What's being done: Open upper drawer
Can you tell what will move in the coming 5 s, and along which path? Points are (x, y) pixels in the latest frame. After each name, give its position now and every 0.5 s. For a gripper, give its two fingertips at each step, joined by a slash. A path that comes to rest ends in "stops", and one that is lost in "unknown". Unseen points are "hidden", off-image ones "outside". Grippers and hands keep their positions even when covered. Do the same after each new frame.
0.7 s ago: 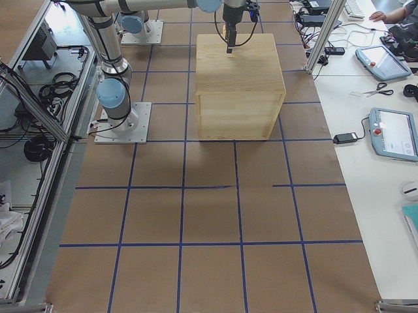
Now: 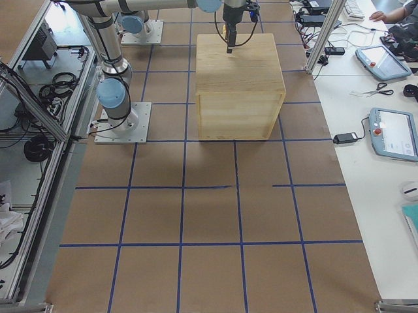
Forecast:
right gripper: (231, 14)/(235, 14) (231, 16)/(235, 16) (232, 19)/(235, 19) (232, 24)/(236, 24) (232, 29)/(236, 29) (233, 33)/(237, 33) (233, 36)/(237, 36) (233, 40)/(237, 40) (233, 39)/(237, 39) (233, 38)/(237, 38) (233, 35)/(237, 35)

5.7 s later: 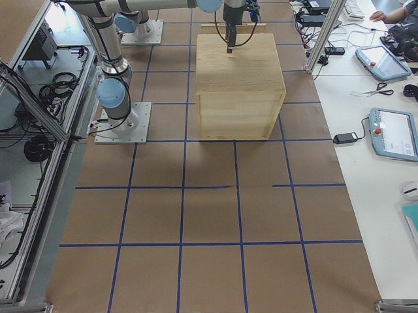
wooden upper drawer: (235, 51) (235, 45) (234, 40) (234, 35) stops
right gripper: (233, 29)/(236, 29) (232, 25)/(236, 25) (232, 20)/(236, 20) (231, 15)/(235, 15) (231, 13)/(235, 13) stops

